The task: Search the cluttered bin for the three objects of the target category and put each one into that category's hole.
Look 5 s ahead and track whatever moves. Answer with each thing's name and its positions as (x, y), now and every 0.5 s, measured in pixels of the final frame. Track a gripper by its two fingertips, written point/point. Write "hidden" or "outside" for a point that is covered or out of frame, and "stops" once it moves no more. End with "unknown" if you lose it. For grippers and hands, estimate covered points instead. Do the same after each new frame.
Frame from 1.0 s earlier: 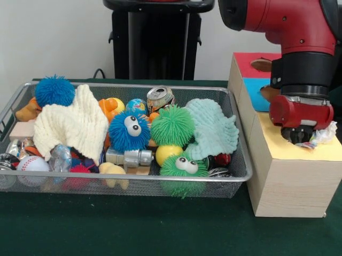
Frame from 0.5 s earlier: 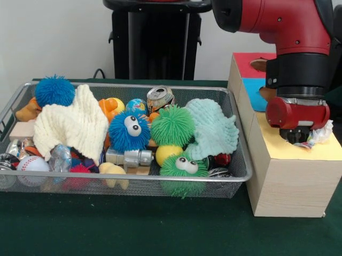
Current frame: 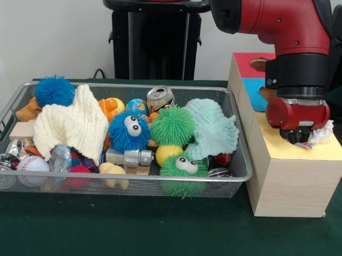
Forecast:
crumpled white plastic wrapper: (308, 135) (307, 132) (306, 129) stops
robot gripper: (289, 160)/(296, 161) (286, 155)/(293, 155) (285, 123)/(293, 124) (302, 74)/(310, 74) (317, 74)/(325, 75) (311, 88)/(318, 88) (307, 100)/(314, 100) (320, 97)/(328, 98) (319, 109)/(326, 110) (317, 115)/(325, 116) (325, 99)/(332, 101)

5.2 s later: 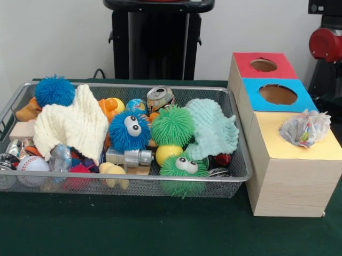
crumpled white plastic wrapper: (305, 129) (305, 129) (301, 131) (299, 138) (298, 147) (297, 153) (297, 152) (298, 144) stops
robot gripper: (328, 93)/(335, 94) (327, 100)/(335, 101) (309, 126)/(317, 126) (299, 141)/(307, 141) (295, 152)/(303, 153) (296, 167)/(304, 167) (298, 162)/(306, 161) (302, 124)/(310, 123) (322, 85)/(331, 85) (281, 101)/(291, 101) (242, 120)/(252, 120)

